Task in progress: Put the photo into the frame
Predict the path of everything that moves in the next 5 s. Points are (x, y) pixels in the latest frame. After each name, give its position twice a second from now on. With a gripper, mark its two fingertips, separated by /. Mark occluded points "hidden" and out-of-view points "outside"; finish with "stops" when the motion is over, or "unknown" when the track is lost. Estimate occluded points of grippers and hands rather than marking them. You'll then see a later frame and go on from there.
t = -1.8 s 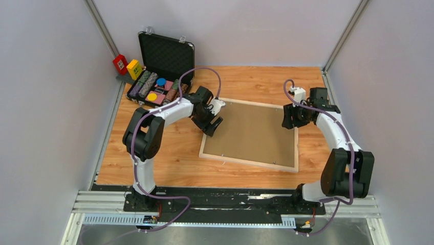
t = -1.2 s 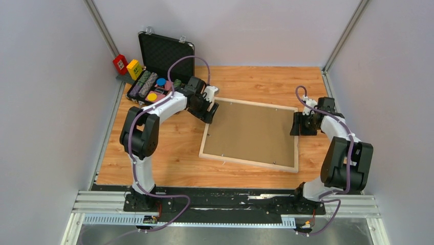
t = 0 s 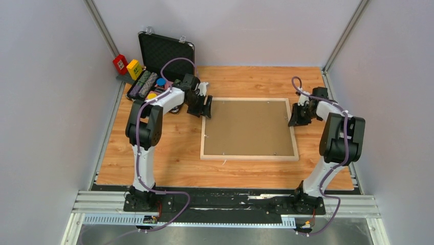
wooden picture frame with photo: (248, 128) (245, 129) (241, 130) (239, 130) stops
robot's left gripper: (200, 116)/(211, 118) (198, 119)/(204, 120) (193, 119)/(205, 122) (185, 130)/(198, 135) (184, 131)/(196, 138) (185, 131)/(197, 138) (186, 131)/(198, 138) (186, 131)/(198, 139) (185, 133)/(197, 141) stops
robot's right gripper: (289, 125)/(291, 125) (284, 124)/(286, 124) (278, 125)/(283, 124) stops

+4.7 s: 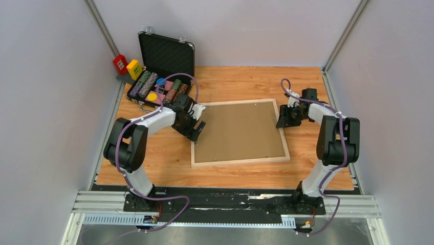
robot's left gripper: (183, 133)/(196, 141) (184, 135)/(195, 143) (183, 137)/(195, 145) (184, 129)/(197, 136) (189, 130)/(196, 134) (194, 127)/(199, 129) stops
robot's right gripper: (277, 126)/(283, 126) (277, 126)/(283, 126) (277, 126)/(283, 126) (275, 126)/(283, 126) (275, 124)/(283, 124) (276, 124)/(285, 123) (280, 122)/(289, 121) (281, 118)/(289, 117) (280, 120)/(287, 119) stops

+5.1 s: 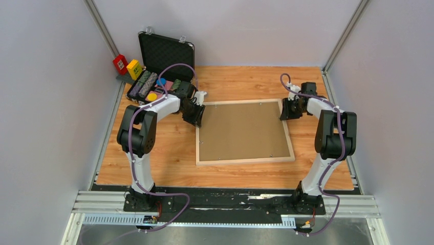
robot's right gripper: (281, 119)/(284, 118) (278, 118)/(285, 117) (279, 118)/(285, 117) (280, 118)/(284, 117) (281, 117)/(284, 117) (278, 117)/(285, 116) (280, 114)/(287, 113) (284, 114)/(295, 113) (289, 116)/(308, 116) (289, 116)/(306, 119) (285, 124)/(299, 127)

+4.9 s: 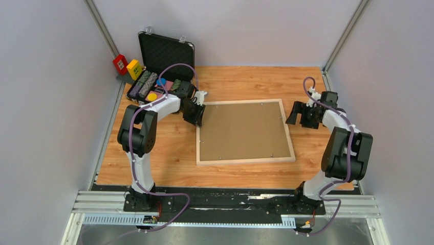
wooden picture frame with photo: (243, 131) (243, 131) (247, 126) (249, 120) stops
robot's left gripper: (197, 125)/(201, 127) (197, 125)/(202, 127) (201, 120)/(205, 121) (206, 109)/(210, 110) (200, 104)/(214, 109) (187, 92)/(202, 100) (187, 110)/(200, 120) (187, 111)/(200, 121) stops
robot's right gripper: (286, 122)/(301, 125) (283, 125)/(292, 126) (287, 123)/(289, 123) (290, 116)/(292, 116) (286, 110)/(299, 112) (279, 109)/(296, 107) (254, 137)/(265, 124) (252, 148)/(259, 135) (255, 150)/(258, 141) (255, 148)/(257, 143) (254, 148)/(255, 145)

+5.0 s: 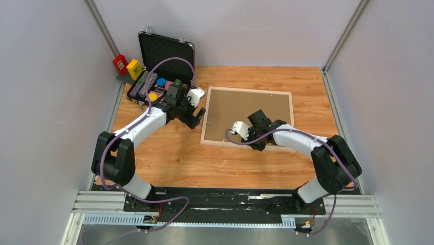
wooden picture frame with photo: (249, 118) (250, 114) (251, 110) (252, 106) (253, 106) (253, 105) (252, 106) (247, 106) (240, 105) (234, 104) (231, 104)
robot's left gripper: (186, 112)/(199, 123) (198, 106)/(206, 125) (216, 103)/(217, 123) (225, 101)/(223, 116) (225, 107)/(224, 110) (223, 103)/(223, 108) (219, 102)/(218, 107) (217, 97)/(216, 102) (216, 97)/(215, 102) (213, 96)/(212, 101) (211, 96)/(211, 101)
robot's right gripper: (254, 148)/(255, 145) (248, 134)/(249, 132) (248, 116)/(249, 115) (250, 119)/(252, 117) (252, 116)/(253, 115) (255, 109)/(264, 98) (263, 109)/(277, 91) (256, 112)/(267, 92) (254, 108)/(264, 88) (248, 110)/(255, 91) (246, 106)/(251, 90)

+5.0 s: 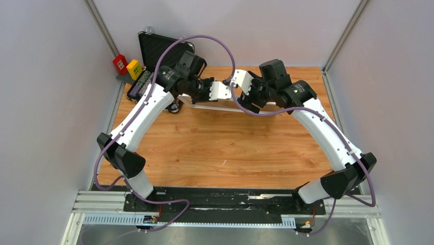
wooden picture frame with photo: (231, 104) (231, 102) (231, 101) (239, 101) (241, 97) (256, 92) (269, 90) (271, 92) (267, 98) (254, 114) (249, 119)
robot's left gripper: (212, 96)/(211, 101) (210, 95)/(209, 100) (209, 94)/(209, 99) (211, 79)/(212, 101) (181, 51)/(193, 71) (183, 64)/(194, 83) (186, 69)/(196, 88) (188, 76)/(197, 94) (190, 78)/(198, 95) (192, 80)/(200, 97) (193, 83)/(202, 99)
robot's right gripper: (246, 106)/(251, 90) (245, 101)/(249, 90) (245, 101)/(247, 94) (248, 99)/(250, 95) (247, 89)/(249, 86) (264, 79)/(267, 77) (281, 74)/(285, 74) (293, 75)/(296, 76) (292, 91)/(293, 93) (280, 115)/(281, 117) (275, 122)/(277, 125)

